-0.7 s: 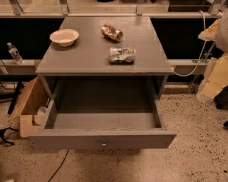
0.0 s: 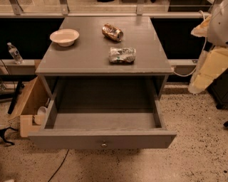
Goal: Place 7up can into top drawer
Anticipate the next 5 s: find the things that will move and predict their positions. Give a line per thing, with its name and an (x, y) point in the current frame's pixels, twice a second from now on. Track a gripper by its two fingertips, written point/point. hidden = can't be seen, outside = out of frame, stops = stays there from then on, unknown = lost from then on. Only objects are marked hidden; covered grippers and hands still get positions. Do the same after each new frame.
silver-green 7up can: (122, 55) (122, 55) (122, 55) (122, 55) (122, 55) (122, 55) (124, 55) (126, 56) (132, 53) (135, 52) (134, 60)
robot gripper: (194, 91)/(192, 33) (182, 82)/(184, 30) (171, 72)/(175, 27) (147, 65)/(153, 28) (125, 63)/(134, 31) (116, 64)/(123, 34) (116, 64)/(122, 40) (120, 63)/(125, 46) (125, 61)/(131, 46) (127, 61)/(134, 46) (126, 68)/(133, 54)

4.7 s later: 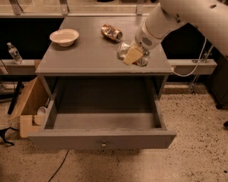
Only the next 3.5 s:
silver-green 7up can: (134, 55) (134, 63) (135, 71) (134, 83) (130, 97) (127, 103) (126, 107) (128, 109)
robot gripper: (126, 63)/(133, 49) (126, 71)/(133, 57) (126, 79)/(133, 65) (125, 91)/(132, 77) (121, 104)/(128, 92) (118, 109)/(124, 98) (118, 111)/(124, 101) (120, 113)/(126, 103)

